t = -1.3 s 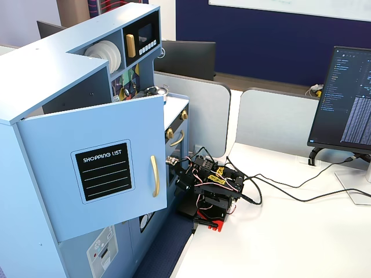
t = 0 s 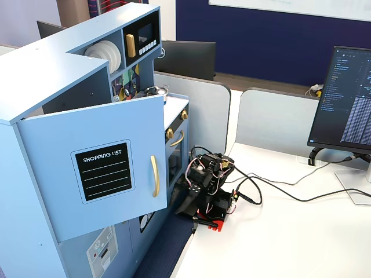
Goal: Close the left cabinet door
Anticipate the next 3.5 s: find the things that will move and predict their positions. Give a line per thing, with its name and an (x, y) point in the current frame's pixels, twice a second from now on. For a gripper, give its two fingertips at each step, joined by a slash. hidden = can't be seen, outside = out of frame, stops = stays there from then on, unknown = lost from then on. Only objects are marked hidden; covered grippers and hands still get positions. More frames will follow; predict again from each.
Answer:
blue cabinet door with shopping list: (101, 166) (101, 166) (101, 166) (90, 160) (80, 153) (77, 152) stops
black robot gripper: (169, 209)/(176, 213) (182, 220)/(190, 226) (169, 225)/(176, 231) (139, 200)/(143, 207) (119, 177)/(121, 184) (149, 186)/(151, 191) (174, 194)/(175, 195) (174, 192)/(176, 194)

